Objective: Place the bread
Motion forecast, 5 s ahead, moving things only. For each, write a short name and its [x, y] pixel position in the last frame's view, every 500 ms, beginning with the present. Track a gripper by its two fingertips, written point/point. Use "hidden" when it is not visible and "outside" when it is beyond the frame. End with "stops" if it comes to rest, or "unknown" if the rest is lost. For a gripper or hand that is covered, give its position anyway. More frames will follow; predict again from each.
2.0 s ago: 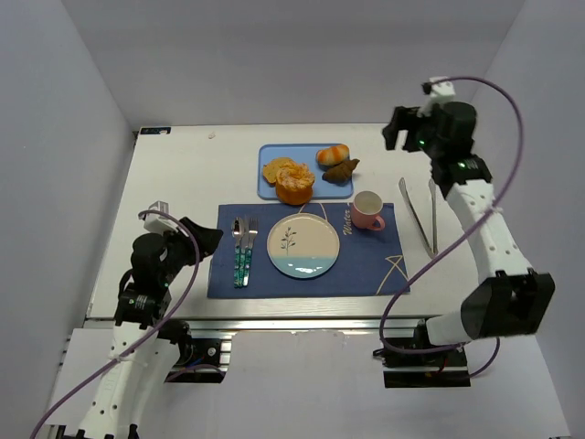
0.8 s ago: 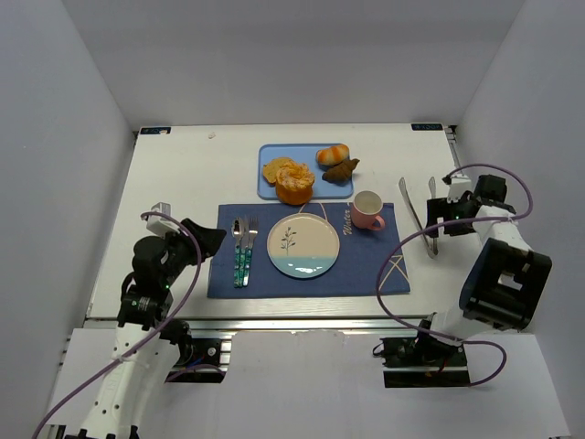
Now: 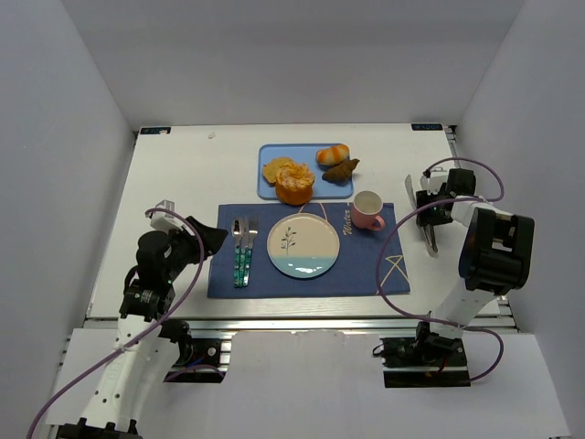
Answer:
metal tongs: [424, 214] [427, 175] [358, 144] [322, 155] [292, 188] [301, 199] [310, 194] [316, 186] [316, 181] [305, 174] [299, 181]
round orange cake: [294, 184] [294, 184] [294, 184] [294, 184] [294, 184] [294, 184] [294, 183] [303, 177] [308, 173] [310, 171] [312, 170]
robot's right gripper: [420, 222]/[431, 220] [425, 190]/[428, 190] [360, 150]/[369, 146] [320, 146]/[328, 141] [294, 190]/[296, 188] [302, 205]/[304, 203] [312, 199]/[314, 197] [330, 191]/[333, 189] [327, 189]/[329, 187] [305, 180]/[311, 174] [299, 187]/[308, 178]

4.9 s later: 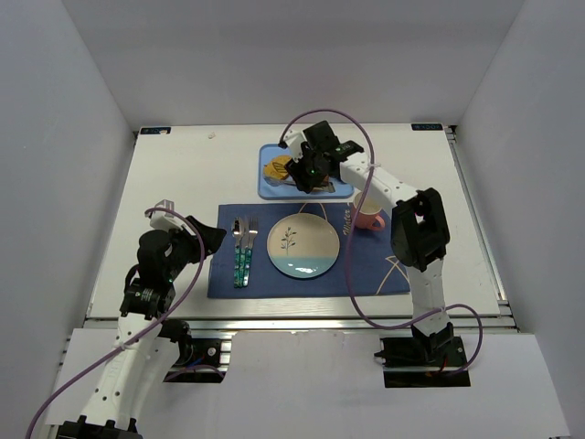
metal tongs: [299, 180] [297, 184] [298, 185] [297, 183] [298, 181] [302, 185] [303, 187] [310, 189] [339, 238] [341, 250] [339, 241]
yellow bread slice: [280, 168] [280, 167] [279, 167] [279, 167] [279, 167] [279, 167] [277, 167] [273, 165] [295, 217] [297, 231] [297, 236]
robot's right gripper: [300, 188]/[308, 178] [300, 190]/[303, 186] [300, 193]/[304, 187] [300, 192]/[305, 185] [300, 186]/[306, 179] [307, 196]/[312, 189] [308, 194]/[310, 191] [308, 184]/[310, 181] [343, 247]/[345, 243] [346, 260]/[350, 251] [343, 254]/[347, 246]

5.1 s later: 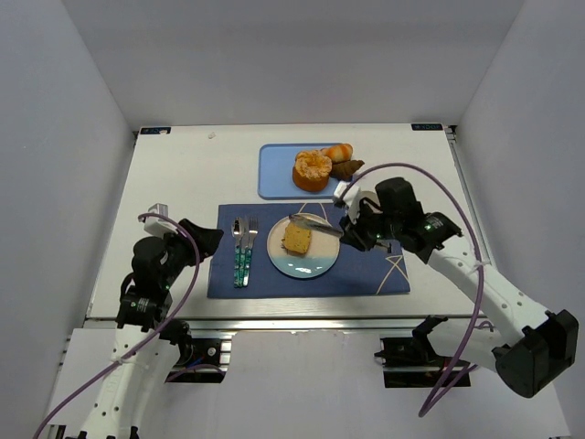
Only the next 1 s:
metal tongs: [338, 233] [423, 173] [428, 214]
robot's right gripper: [341, 238]/[344, 233] [420, 177]/[424, 177] [423, 224]/[432, 224]

